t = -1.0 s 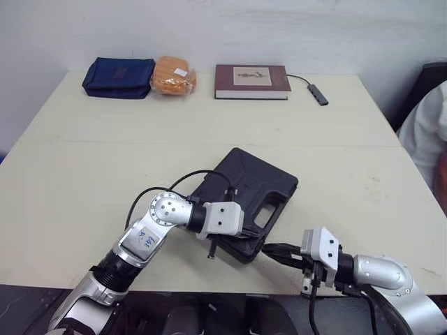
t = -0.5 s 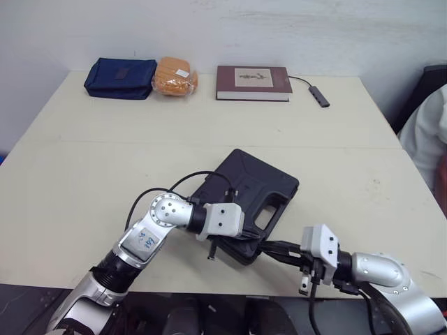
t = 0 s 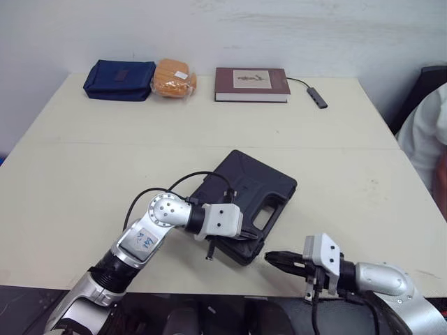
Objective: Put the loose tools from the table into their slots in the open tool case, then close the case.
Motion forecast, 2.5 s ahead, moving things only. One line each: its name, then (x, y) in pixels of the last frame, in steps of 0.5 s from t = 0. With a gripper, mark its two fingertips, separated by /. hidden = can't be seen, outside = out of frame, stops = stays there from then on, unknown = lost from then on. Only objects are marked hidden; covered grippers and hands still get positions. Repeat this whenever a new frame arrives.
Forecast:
black plastic tool case: (237, 205) (234, 205) (230, 205) stops
left gripper: (258, 237)/(256, 239) (257, 237)/(255, 239) (256, 237)/(254, 239) (255, 237)/(253, 239) (226, 223)/(228, 232) (178, 200)/(186, 220)
right gripper: (265, 255)/(265, 258) (260, 250)/(260, 253) (254, 248)/(254, 251) (248, 252)/(247, 255) (273, 241)/(270, 250) (318, 217)/(313, 235)

